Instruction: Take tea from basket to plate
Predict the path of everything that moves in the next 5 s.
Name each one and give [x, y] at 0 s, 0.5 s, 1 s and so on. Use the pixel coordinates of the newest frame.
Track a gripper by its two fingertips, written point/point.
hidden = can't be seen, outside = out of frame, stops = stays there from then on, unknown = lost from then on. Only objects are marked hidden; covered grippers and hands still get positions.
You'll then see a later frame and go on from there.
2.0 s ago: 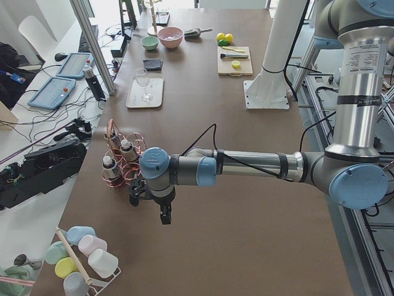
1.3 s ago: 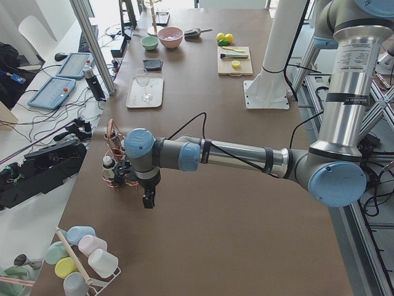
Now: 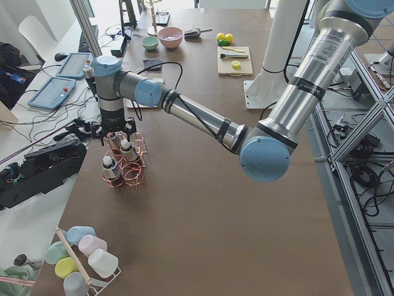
robot's left gripper: [104, 144]/[127, 141] [96, 137]/[120, 134] [93, 138]/[116, 134] [87, 131]/[110, 130] [89, 130]/[111, 128] [91, 131]/[114, 129] [95, 131]/[117, 129] [99, 135]/[121, 132] [100, 135]/[121, 132] [99, 130]/[119, 128] [104, 132]/[116, 131]

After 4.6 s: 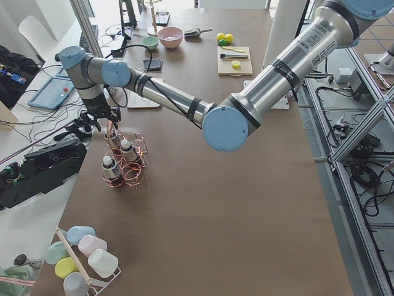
copper wire basket: [124, 159] [124, 159] [124, 159] [127, 157] [138, 148] [151, 138] [164, 128] [182, 109] [201, 90] [207, 86] [210, 85]
tea bottle with white cap: [112, 171] [112, 171] [112, 171] [113, 169] [125, 161] [138, 151] [151, 142] [174, 123] [197, 104] [203, 100] [207, 97]
tea bottle with white cap: [130, 154] [130, 154] [130, 154] [133, 151] [145, 142] [158, 133] [172, 123] [191, 105] [210, 86] [215, 83] [218, 81]
tea bottle with white cap: [114, 143] [114, 143] [114, 143] [118, 140] [128, 131] [140, 122] [151, 112] [170, 96] [189, 80] [195, 77] [199, 75]
robot's left gripper: [99, 130]/[119, 128] [104, 133]/[116, 131] [108, 133]/[113, 132] [108, 129]/[113, 129] [112, 119]/[118, 118] [123, 105]/[129, 105] [148, 92]/[154, 92] [175, 76]/[181, 76] [199, 63]/[204, 62] [210, 60]/[215, 59] [214, 62]/[218, 61]

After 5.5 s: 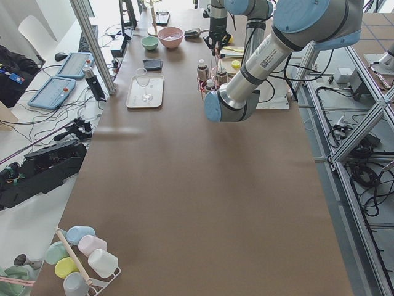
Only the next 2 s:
robot's right gripper: [196, 7]/[194, 2] [205, 5]/[201, 1] [208, 6]/[203, 2] [209, 2]/outside outside

